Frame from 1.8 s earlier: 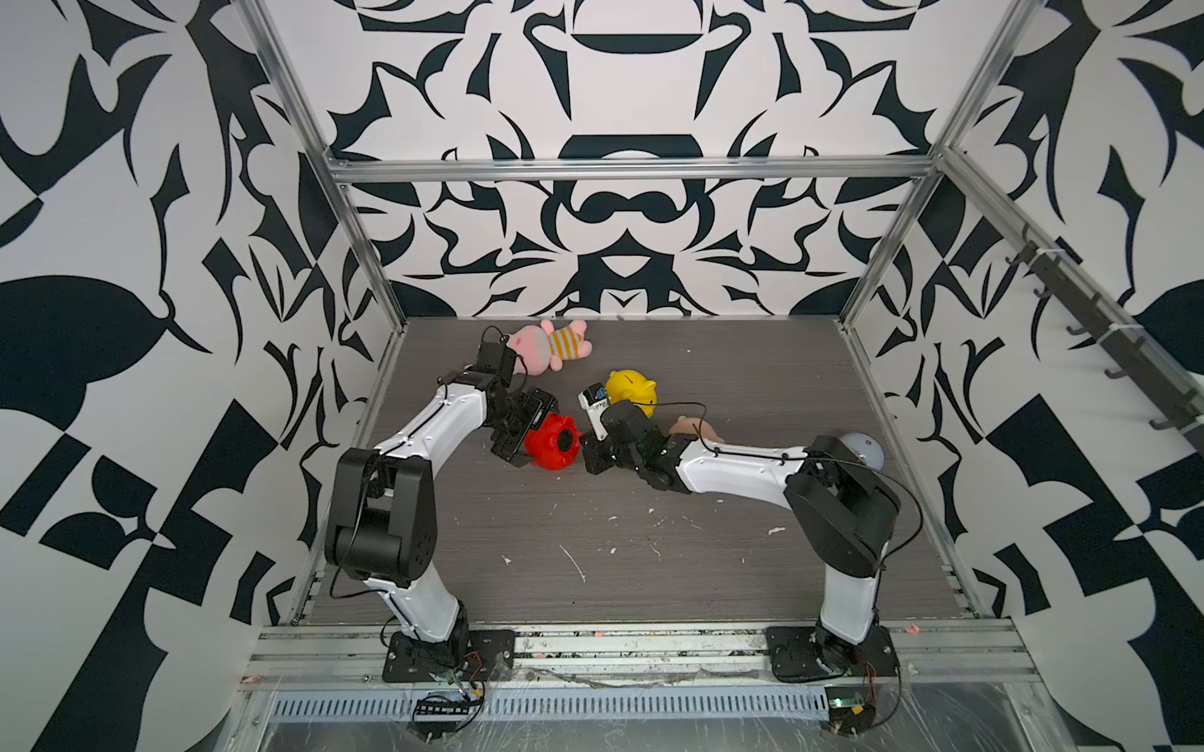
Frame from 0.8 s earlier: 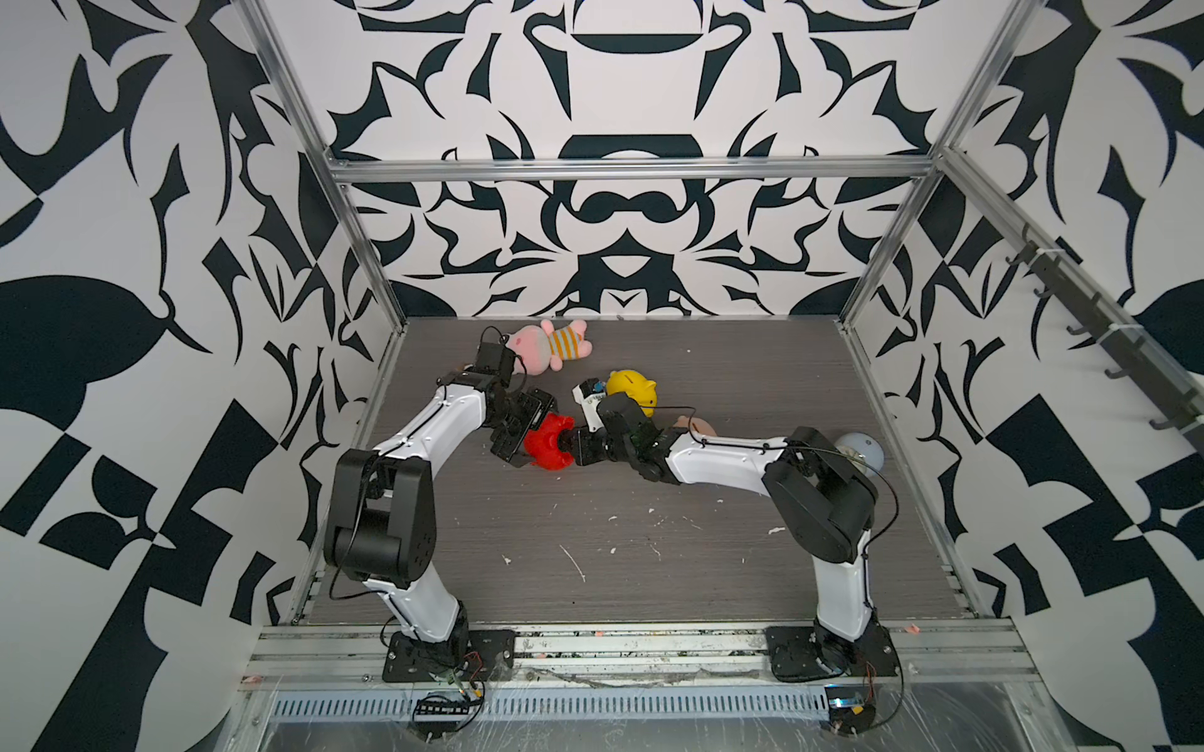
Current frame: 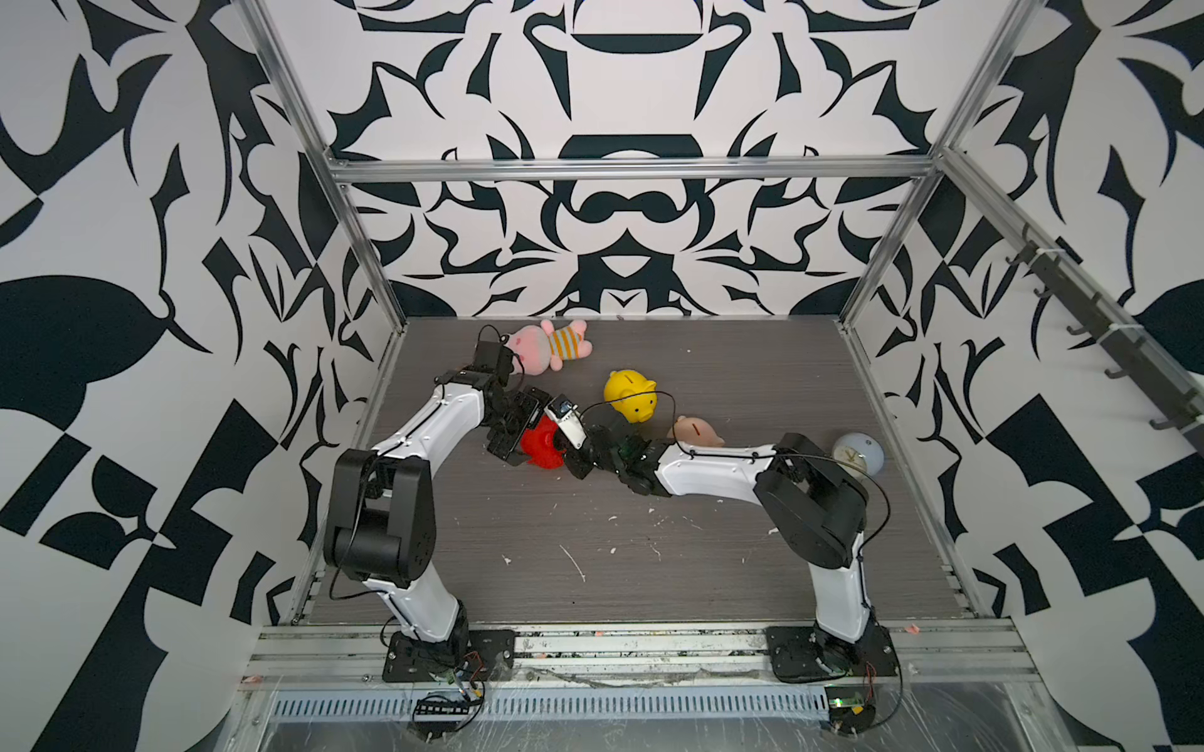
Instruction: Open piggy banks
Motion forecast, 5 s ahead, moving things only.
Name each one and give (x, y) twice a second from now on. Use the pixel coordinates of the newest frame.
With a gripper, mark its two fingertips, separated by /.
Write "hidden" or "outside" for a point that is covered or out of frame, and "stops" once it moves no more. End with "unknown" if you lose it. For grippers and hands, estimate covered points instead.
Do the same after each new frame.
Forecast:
red piggy bank: (544, 440) (545, 440) (547, 440) (546, 440) (546, 440) (544, 439) (541, 437) (540, 436) (542, 436) (534, 435) (514, 431)
black round plug: (559, 438) (560, 438) (560, 437) (559, 437) (559, 438) (559, 437) (556, 435) (556, 434) (564, 438) (575, 450) (571, 483)
left gripper: (517, 462)/(551, 400) (517, 462)/(553, 400) (517, 462)/(553, 400) (517, 462)/(553, 400) (517, 462)/(553, 400) (516, 461)/(552, 399) (513, 459)/(549, 397) (513, 459)/(549, 397) (515, 459)/(550, 398) (500, 456)/(538, 397) (451, 450)/(490, 390)
right gripper: (559, 442)/(564, 434) (559, 441)/(564, 438) (570, 437)/(576, 432) (569, 440)/(574, 430) (559, 444)/(563, 433) (558, 443)/(563, 432) (554, 440)/(560, 431) (554, 439)/(560, 431) (562, 442)/(568, 435) (573, 454)/(579, 446) (567, 487)/(576, 480)

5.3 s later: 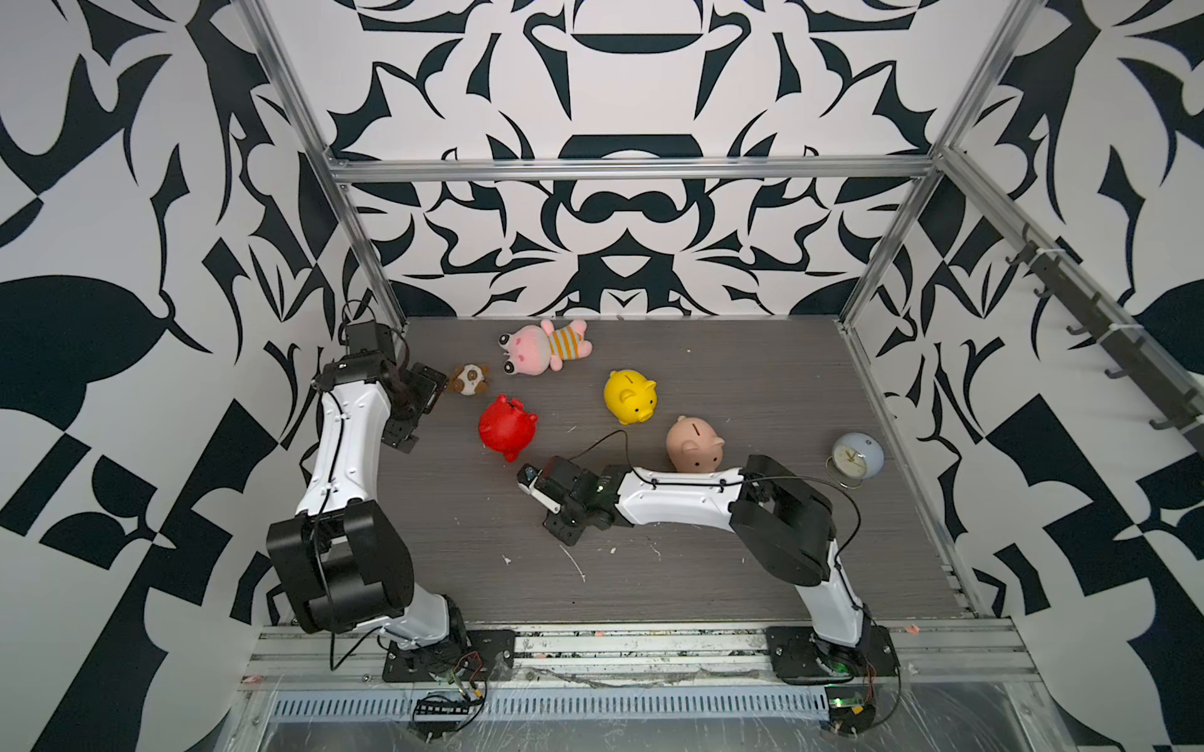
yellow piggy bank: (630, 395) (630, 395) (630, 395) (629, 396) (622, 412) (615, 434) (617, 437) (616, 437) (618, 430) (615, 430) (605, 428)
left gripper: (410, 449)/(446, 382) (433, 434)/(471, 374) (498, 406)/(541, 361) (544, 397)/(593, 360) (550, 406)/(601, 373) (571, 432)/(620, 392) (608, 468)/(648, 412) (604, 490)/(641, 433) (585, 480)/(625, 429) (578, 485)/(619, 434) (571, 483)/(612, 432)
right gripper: (547, 519)/(559, 511) (566, 486)/(576, 479) (612, 412)/(617, 402) (635, 375)/(638, 364) (623, 395)/(626, 385) (626, 413)/(628, 403) (640, 409)/(643, 398) (638, 419)/(641, 407) (644, 433)/(646, 420) stops

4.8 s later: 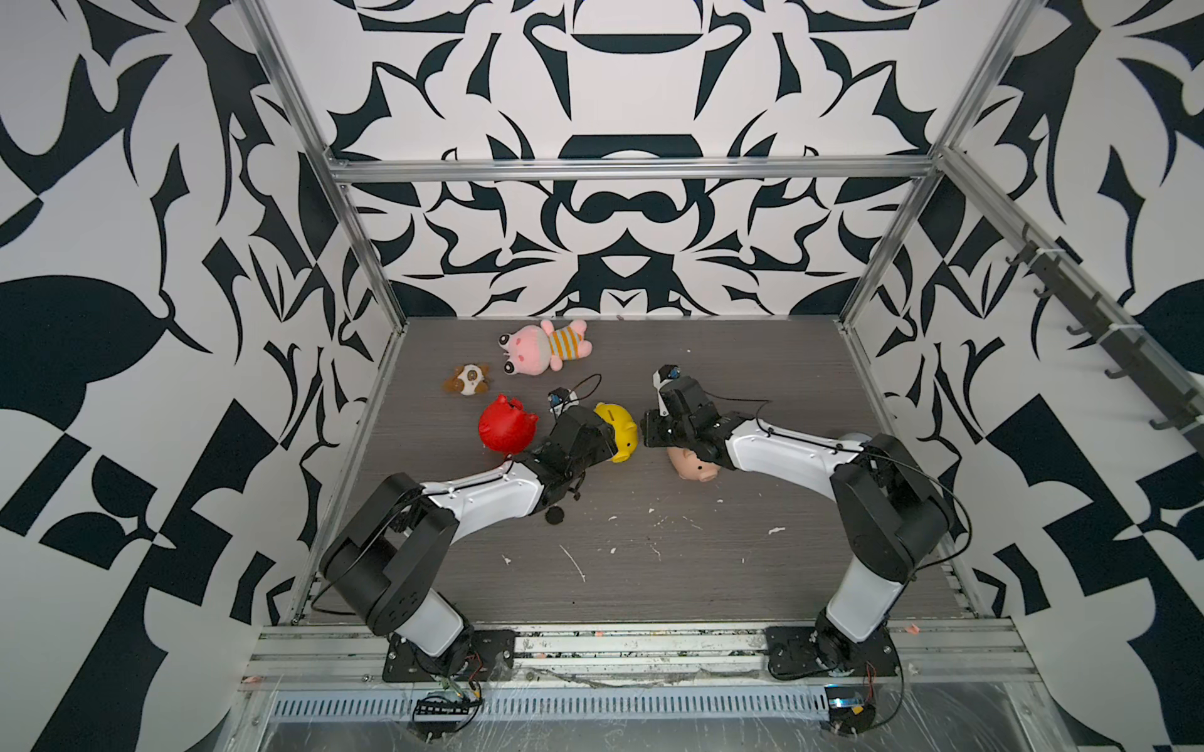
red piggy bank: (506, 427) (491, 422) (475, 417) stops
yellow piggy bank: (611, 432) (595, 421) (579, 410) (566, 398) (564, 387) (563, 387) (561, 387) (561, 393) (565, 394) (570, 395) (593, 402)
left gripper: (576, 491)/(615, 440) (564, 471)/(606, 420) (553, 452)/(598, 400) (541, 431)/(586, 381) (528, 409)/(565, 367) (523, 404)/(559, 361) (523, 408)/(559, 365) (521, 414)/(559, 370) (532, 401)/(571, 358) (544, 389)/(583, 346) (579, 380)/(628, 344)
right gripper: (640, 434)/(641, 421) (632, 430)/(635, 418) (625, 426)/(628, 414) (615, 420)/(619, 409) (594, 405)/(597, 396) (572, 384)/(574, 374) (572, 387)/(576, 378) (579, 440)/(585, 431) (594, 418)/(599, 409) (609, 397)/(613, 387) (632, 415)/(636, 404)

